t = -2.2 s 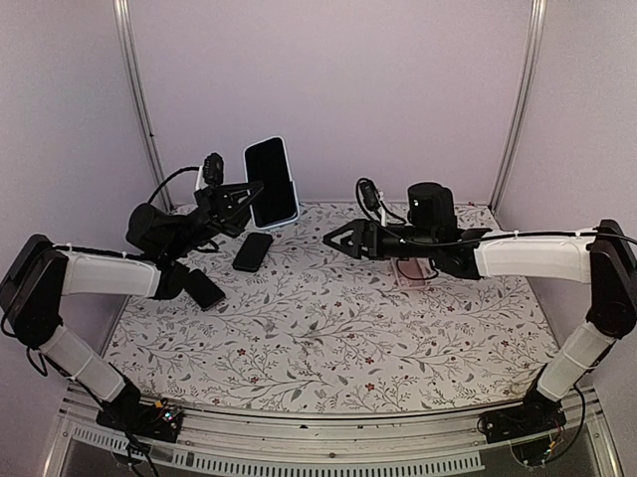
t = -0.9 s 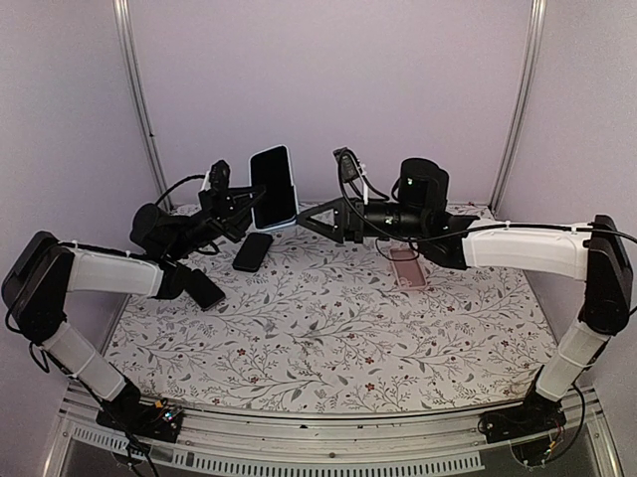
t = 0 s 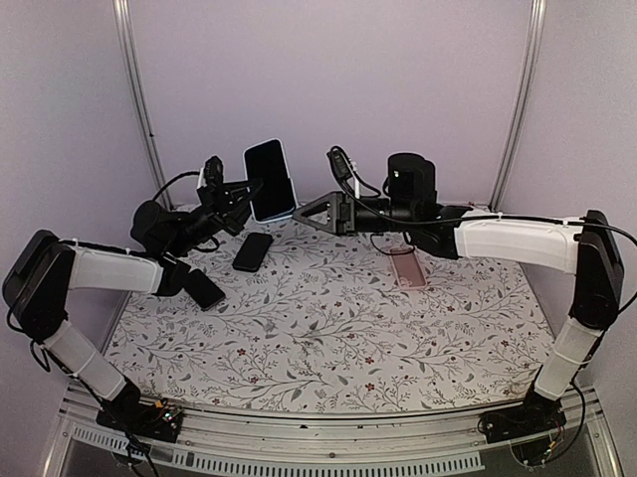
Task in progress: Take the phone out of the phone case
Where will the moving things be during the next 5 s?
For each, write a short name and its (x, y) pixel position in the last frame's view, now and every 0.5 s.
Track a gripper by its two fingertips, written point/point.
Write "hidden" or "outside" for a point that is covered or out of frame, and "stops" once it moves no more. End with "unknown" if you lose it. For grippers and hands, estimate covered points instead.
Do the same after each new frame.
blue phone with black screen: (270, 180) (275, 184) (283, 188) (285, 193) (289, 200) (294, 217) (299, 227) (300, 227) (297, 231) (296, 236) (299, 258)
light blue phone case: (271, 181) (276, 185) (284, 189) (286, 194) (290, 201) (296, 218) (301, 229) (302, 229) (300, 232) (299, 237) (303, 258)
robot's left gripper: (266, 187)/(264, 185) (271, 191)/(270, 189) (279, 195)/(278, 193) (282, 198)/(281, 196) (288, 216)/(289, 209) (274, 236)/(289, 225) (272, 235)/(301, 236) (278, 238)/(309, 238) (280, 242)/(309, 238) (280, 247)/(306, 241) (284, 268)/(307, 261)
robot's right gripper: (296, 215)/(303, 218) (296, 219)/(303, 223) (293, 221)/(299, 226) (294, 223)/(297, 225) (299, 230)/(301, 231) (304, 246)/(306, 247) (306, 251)/(309, 252) (308, 250)/(311, 251) (305, 255)/(308, 255) (305, 259)/(309, 259) (311, 277)/(314, 275)

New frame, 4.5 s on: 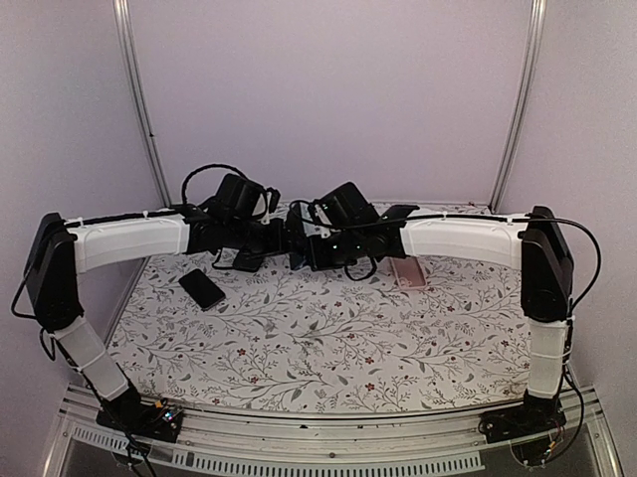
blue phone with black screen: (296, 236) (300, 259) (302, 273) (301, 273) (301, 273) (301, 274) (301, 274) (300, 275) (298, 279) stops
light blue phone case: (299, 237) (304, 259) (306, 273) (305, 273) (305, 273) (305, 274) (305, 274) (304, 275) (302, 278) stops
robot's left gripper: (280, 248)/(306, 242) (285, 270)/(307, 263) (290, 284)/(309, 277) (290, 284)/(306, 279) (291, 283)/(304, 279) (290, 282)/(302, 278) (292, 280)/(304, 278) (289, 281)/(301, 279) (288, 285)/(303, 282) (288, 288)/(304, 285) (284, 294)/(298, 291)
robot's right gripper: (305, 260)/(309, 259) (311, 278)/(315, 277) (313, 292)/(317, 291) (312, 292)/(316, 291) (310, 292)/(314, 291) (309, 292)/(313, 292) (310, 292)/(313, 291) (308, 293)/(311, 293) (306, 297)/(310, 296) stops

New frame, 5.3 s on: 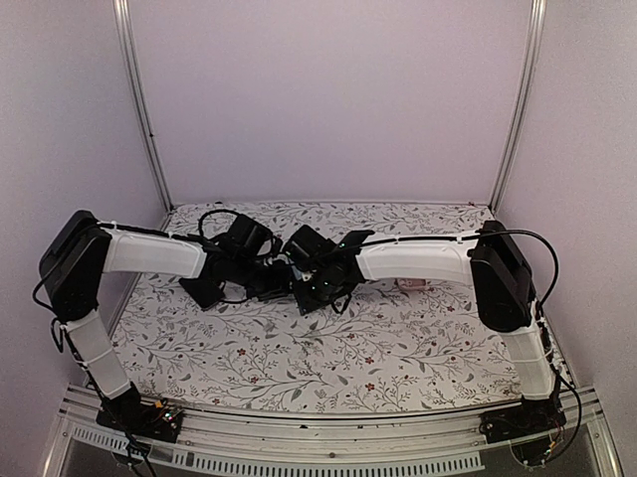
blue phone with black screen: (295, 283) (286, 283) (277, 283) (269, 283) (261, 273) (254, 265) (231, 264) (182, 278) (169, 300) (164, 311) (165, 313)
light blue phone case: (299, 282) (292, 282) (286, 282) (282, 281) (320, 260) (363, 258) (361, 263) (362, 275) (364, 279) stops
robot's left gripper: (285, 295)/(298, 291) (278, 296)/(289, 292) (276, 297)/(286, 294) (273, 305)/(275, 305) (266, 294)/(269, 294) (263, 288)/(266, 287) (242, 283)/(245, 283) (192, 302)/(195, 301) (168, 322)/(171, 321) (168, 337)/(170, 335) (168, 337)/(172, 336)
robot's right gripper: (305, 302)/(309, 301) (298, 303)/(301, 302) (295, 301)/(299, 300) (290, 298)/(294, 297) (329, 271)/(333, 272) (369, 272)/(372, 274) (371, 278)/(373, 280) (370, 279)/(380, 284) (374, 265)/(398, 272) (369, 252)/(393, 257) (365, 247)/(389, 252)

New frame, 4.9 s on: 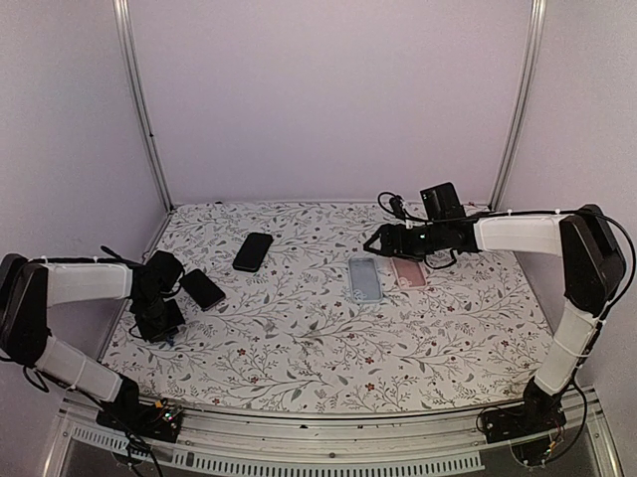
blue phone with black screen: (165, 313) (166, 312) (169, 310) (171, 307) (173, 306) (175, 307) (178, 310) stops
robot's left gripper: (168, 337)/(171, 336) (169, 336)/(175, 333) (169, 333)/(180, 328) (170, 326)/(187, 318) (170, 324)/(190, 314) (172, 324)/(193, 312) (171, 326)/(198, 310) (169, 322)/(200, 303) (170, 301)/(202, 284) (195, 257)/(227, 247) (226, 244)/(258, 243)
robot's right gripper: (365, 247)/(389, 252) (365, 247)/(388, 251) (361, 247)/(385, 252) (358, 243)/(381, 248) (354, 244)/(377, 249) (351, 245)/(375, 249) (350, 246)/(375, 249) (352, 249)/(379, 252) (351, 244)/(380, 248) (353, 229)/(383, 235) (349, 225)/(379, 231)

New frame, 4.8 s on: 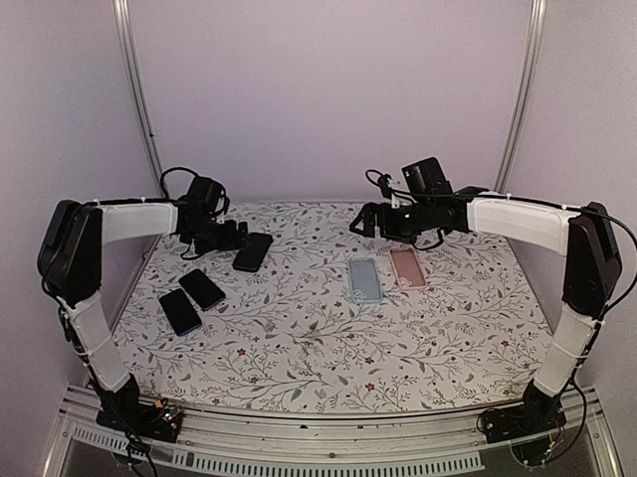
black phone in black case: (253, 251) (253, 251) (253, 252) (256, 254) (269, 259) (288, 261) (295, 262) (294, 265) (296, 270) stops
robot's left gripper: (217, 246)/(249, 243) (234, 251)/(264, 253) (241, 254)/(266, 258) (242, 260)/(265, 263) (256, 261)/(279, 263) (280, 261)/(302, 267) (285, 261)/(308, 269) (280, 265)/(306, 275) (275, 250)/(303, 260) (258, 242)/(275, 242) (268, 258)/(274, 253)
robot's right gripper: (351, 228)/(381, 234) (345, 226)/(375, 231) (346, 224)/(377, 230) (335, 221)/(363, 230) (310, 240)/(333, 251) (302, 241)/(321, 254) (302, 242)/(310, 249) (302, 246)/(304, 248) (306, 257)/(309, 260) (306, 260)/(309, 262) (301, 251)/(303, 253)

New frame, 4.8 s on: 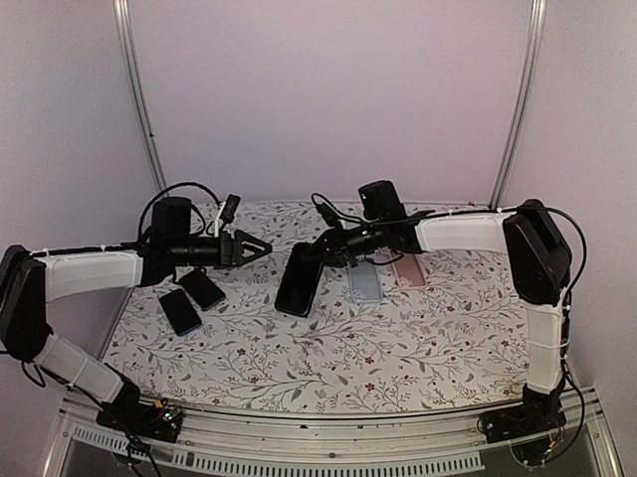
black phone in black case: (301, 279) (294, 266) (289, 256) (290, 255) (287, 249) (274, 237) (268, 229) (266, 225) (264, 221) (262, 218) (260, 217)
robot's left gripper: (261, 253)/(271, 249) (274, 258)/(277, 252) (282, 256)/(282, 251) (285, 250)/(284, 248) (283, 245)/(283, 243) (263, 231)/(263, 229) (259, 224)/(258, 221) (257, 221)/(256, 218) (256, 219)/(255, 217) (253, 214)/(252, 211) (251, 213)/(250, 211)
robot's right gripper: (304, 257)/(306, 259) (298, 245)/(299, 247) (293, 234)/(294, 236) (293, 234)/(294, 236) (288, 225)/(298, 237) (299, 225)/(312, 236) (287, 241)/(302, 251) stops

